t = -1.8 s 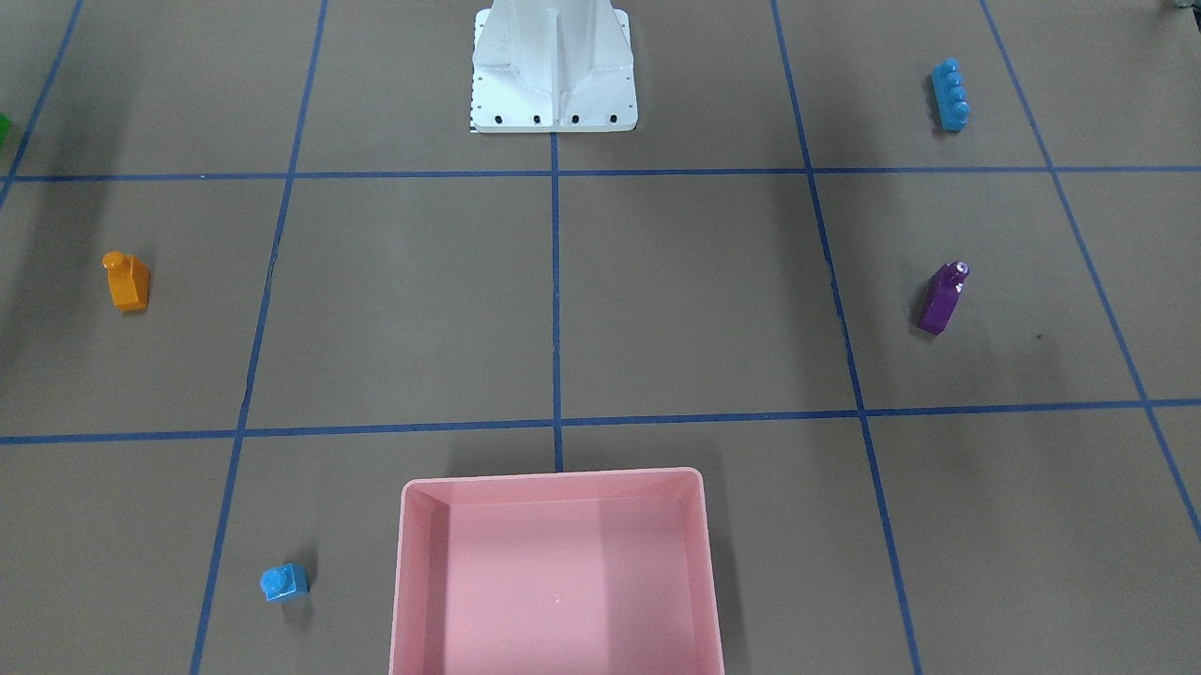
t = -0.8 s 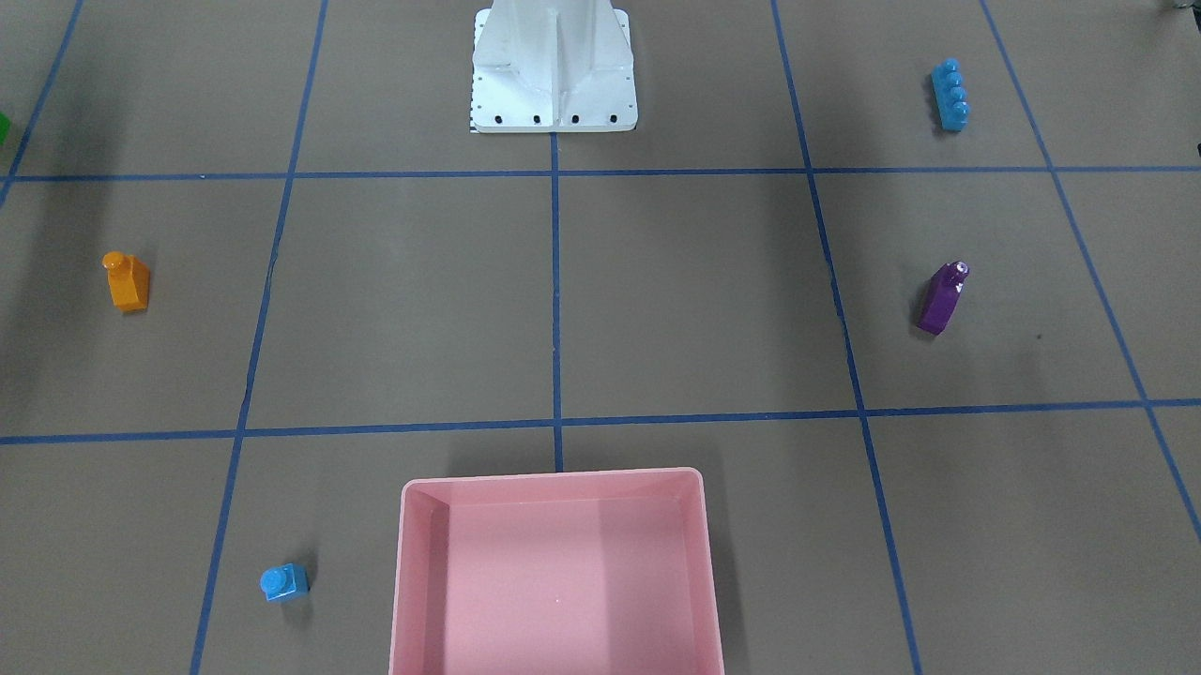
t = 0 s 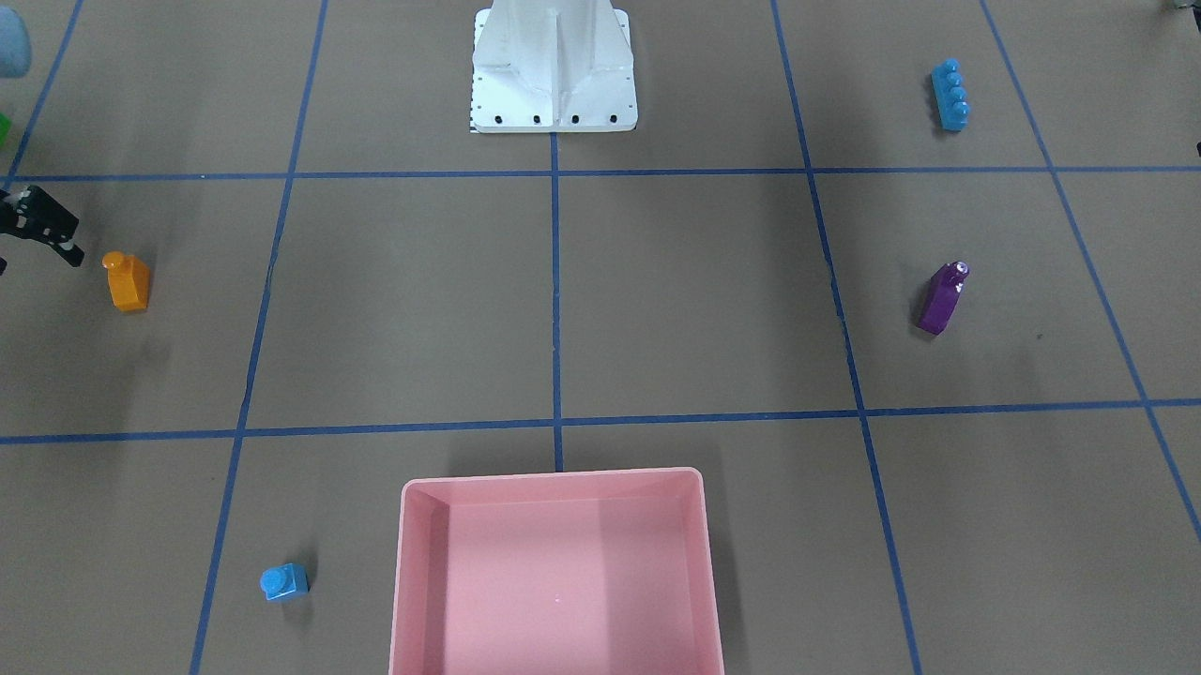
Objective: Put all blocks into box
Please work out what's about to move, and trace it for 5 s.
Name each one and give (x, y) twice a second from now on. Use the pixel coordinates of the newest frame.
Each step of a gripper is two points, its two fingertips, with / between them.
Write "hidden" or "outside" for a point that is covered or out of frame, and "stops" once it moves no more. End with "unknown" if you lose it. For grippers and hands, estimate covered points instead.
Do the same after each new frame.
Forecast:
orange block: (126, 281) (126, 281) (126, 281) (127, 281) (129, 281) (189, 342) (288, 441) (364, 516) (431, 581) (456, 591) (467, 585)
robot's left gripper: outside outside outside outside outside outside outside outside/(1199, 158) outside/(1199, 159) outside outside
robot's right gripper: (77, 263)/(5, 272) (142, 286)/(73, 294) (156, 280)/(95, 288) (148, 277)/(106, 282) (149, 279)/(124, 283) (185, 336)/(157, 341) (298, 420)/(267, 423) (436, 548)/(402, 549) (464, 583)/(431, 584) (487, 582)/(409, 585) (497, 567)/(407, 570)

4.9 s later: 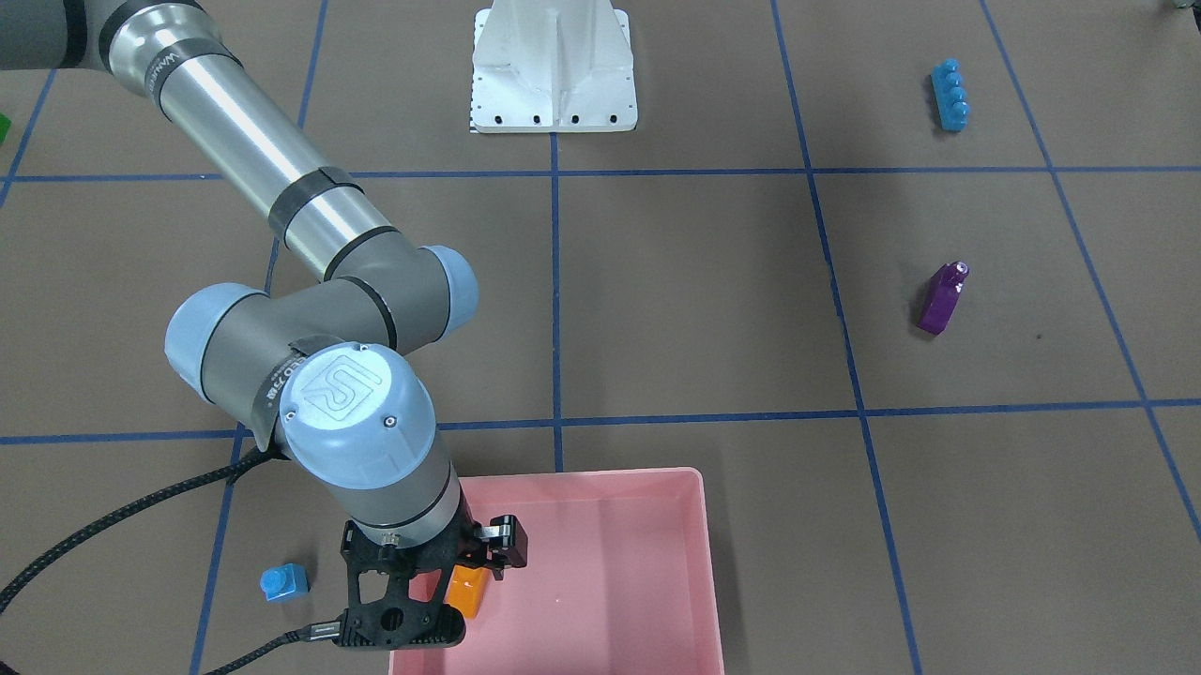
purple block: (942, 296) (942, 296) (942, 296) (942, 296) (942, 296) (942, 296) (936, 294) (931, 291) (922, 291) (833, 366) (744, 440)
robot's left gripper: outside outside (1105, 262)/(1034, 227) (1043, 276)/(977, 243) (1009, 305)/(948, 276) (987, 304)/(930, 277) (962, 299)/(935, 286) (956, 295)/(934, 284) (933, 285)/(910, 278) (845, 304)/(821, 298) (752, 393)/(723, 391)
robot's right gripper: (497, 571)/(407, 575) (482, 511)/(388, 514) (377, 407)/(280, 411) (244, 300)/(152, 304) (182, 259)/(95, 265) (163, 250)/(77, 255) (162, 251)/(77, 256) (165, 252)/(79, 258) (175, 256)/(89, 263) (198, 257)/(110, 270) (201, 261)/(113, 274)

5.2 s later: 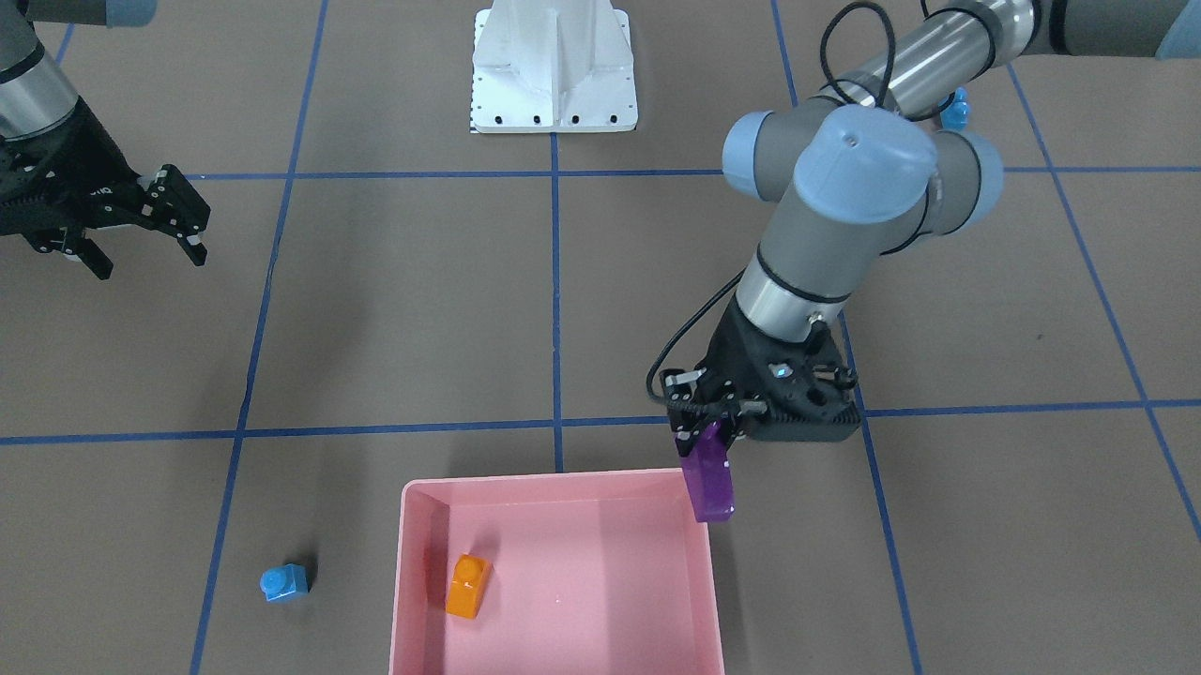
purple block: (706, 472) (663, 543) (632, 586) (619, 580) stops
small blue block: (283, 583) (283, 583) (283, 583) (283, 583) (283, 583) (283, 583) (283, 585) (282, 587) (282, 590) (305, 593) (416, 574)
robot's left gripper: (709, 457)/(679, 456) (664, 555)/(631, 560) (640, 538)/(595, 543) (662, 518)/(578, 516) (758, 454)/(677, 439) (882, 382)/(803, 358) (892, 368)/(815, 344) stops
robot's right gripper: (201, 262)/(113, 275) (202, 268)/(115, 280) (210, 276)/(122, 289) (210, 287)/(122, 301) (227, 380)/(141, 393) (266, 506)/(177, 517) (301, 575)/(216, 590) (308, 582)/(247, 593) (301, 591)/(271, 597) (308, 613)/(274, 615) (429, 575)/(393, 574)

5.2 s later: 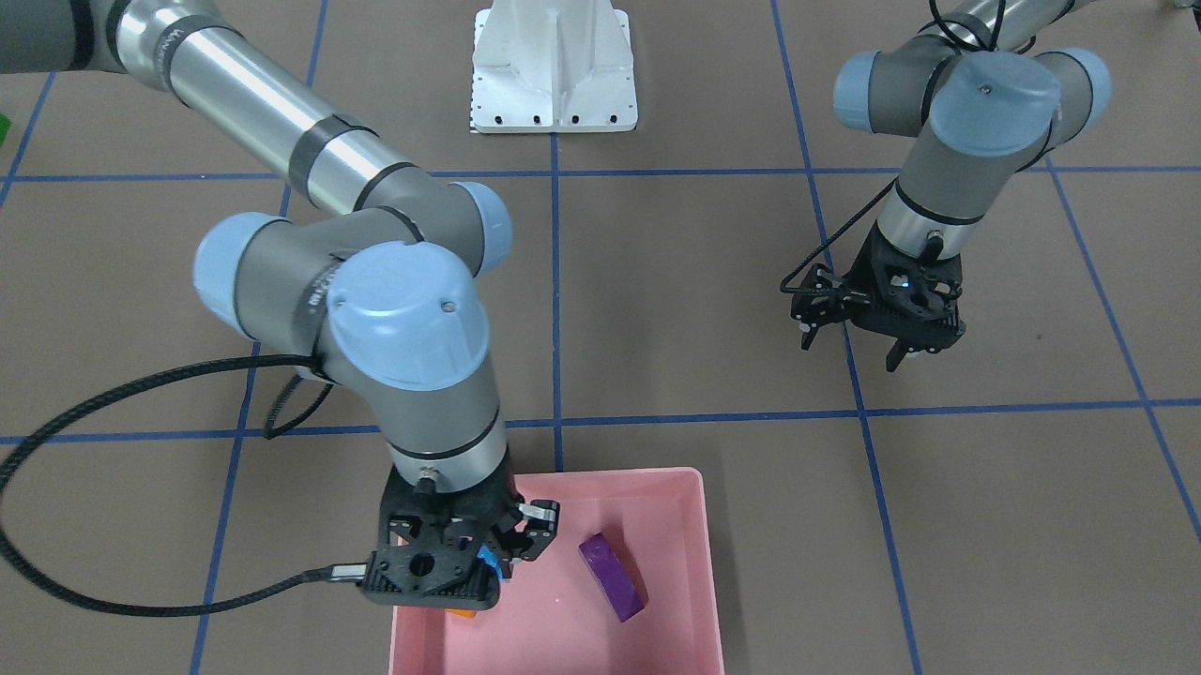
small blue block: (482, 561) (514, 565) (546, 570) (570, 574) stops
robot's left gripper: (886, 365)/(809, 345) (886, 365)/(809, 345) (887, 368)/(811, 348) (893, 359)/(817, 339) (943, 292)/(868, 274) (954, 257)/(883, 239) (971, 240)/(900, 225) (981, 224)/(911, 212) (994, 217)/(925, 209) (1011, 193)/(946, 192) (976, 167)/(918, 168)
robot's right gripper: (501, 571)/(466, 568) (574, 572)/(543, 570) (590, 565)/(530, 561) (595, 543)/(505, 538) (519, 432)/(421, 429) (427, 328)/(321, 323) (364, 282)/(246, 273) (305, 252)/(183, 236) (257, 230)/(138, 214) (180, 177)/(69, 168) (98, 81)/outside

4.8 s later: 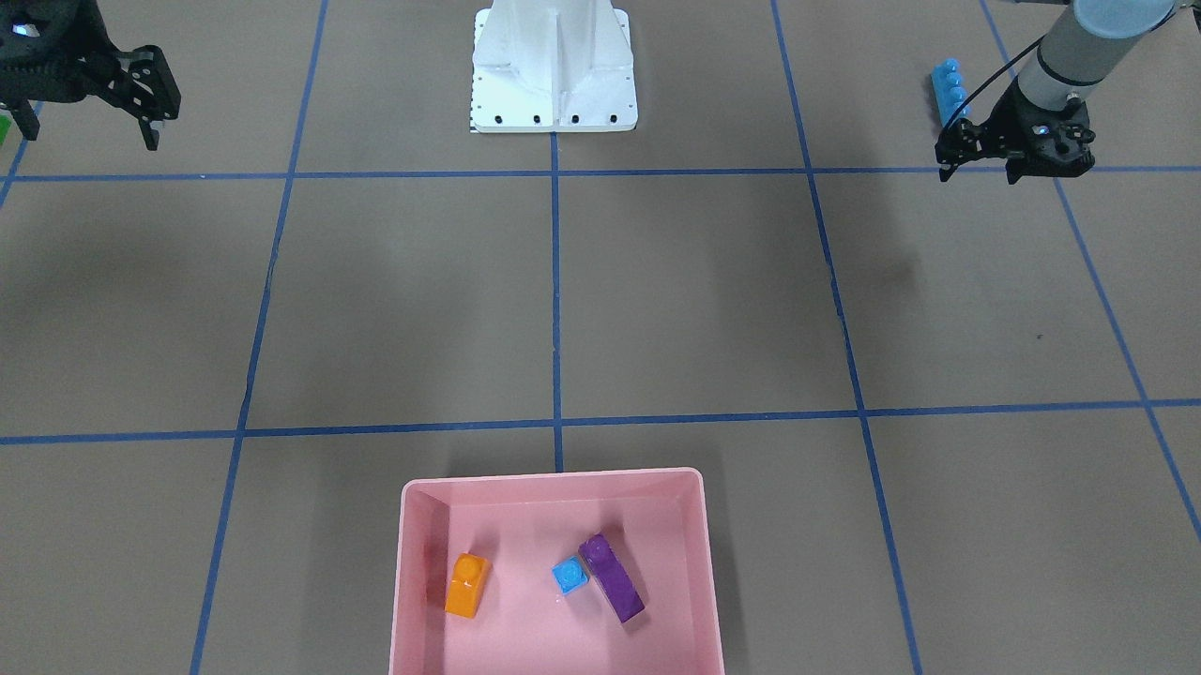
long blue block: (950, 94) (950, 94) (950, 94) (946, 94) (943, 95) (936, 95) (924, 92) (864, 162) (801, 234) (745, 334) (696, 461)
robot's left gripper: (992, 176)/(932, 174) (991, 146)/(933, 145) (1005, 124)/(949, 118) (987, 116)/(936, 107) (962, 109)/(925, 103) (945, 106)/(926, 103) (930, 110)/(911, 105) (881, 168)/(862, 162) (817, 236)/(793, 232) (723, 356)/(693, 357) (651, 506)/(616, 515)
robot's right gripper: (126, 117)/(15, 108) (73, 51)/outside (68, 48)/outside (66, 50)/outside (66, 51)/outside (68, 52)/outside (72, 55)/outside (75, 59)/outside (81, 81)/outside (51, 117)/outside (8, 176)/outside

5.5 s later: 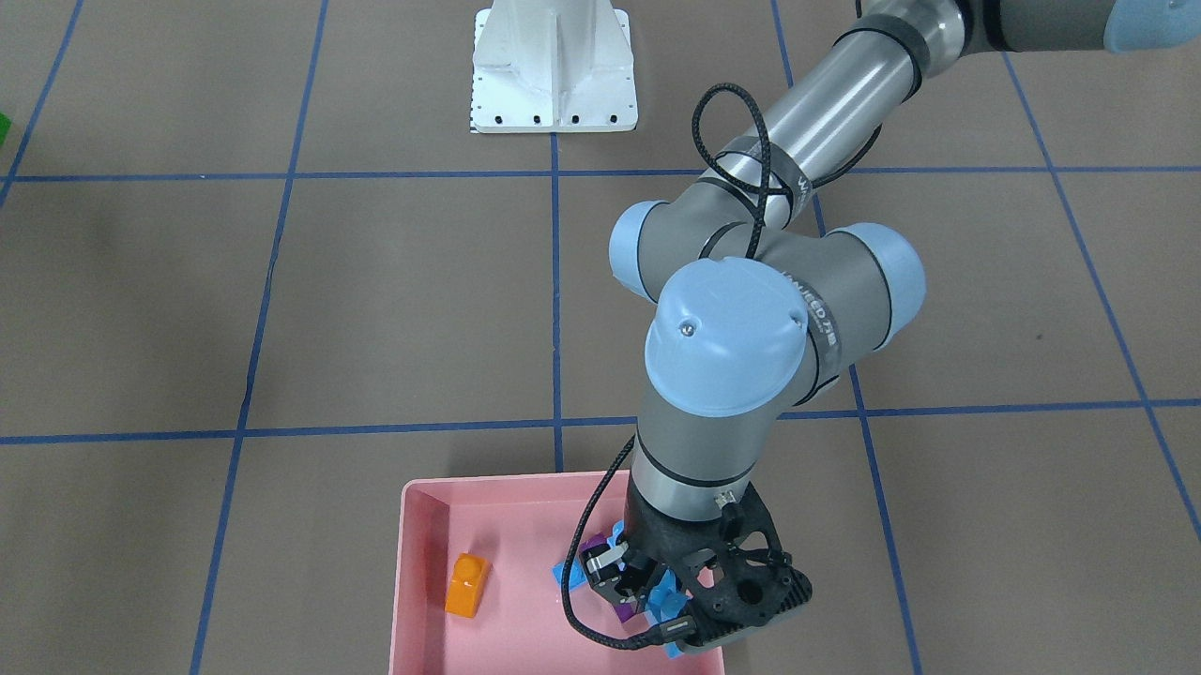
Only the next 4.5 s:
long blue block: (647, 587) (654, 602) (672, 608) stops
robot's left gripper: (675, 584)/(641, 595) (678, 575)/(627, 591) (730, 530)/(646, 540) (868, 453)/(784, 441) (1070, 404)/(983, 376) (1114, 390)/(1025, 361) stops
robot's right gripper: outside outside outside outside outside outside outside outside (0, 120)/outside (2, 124)/outside

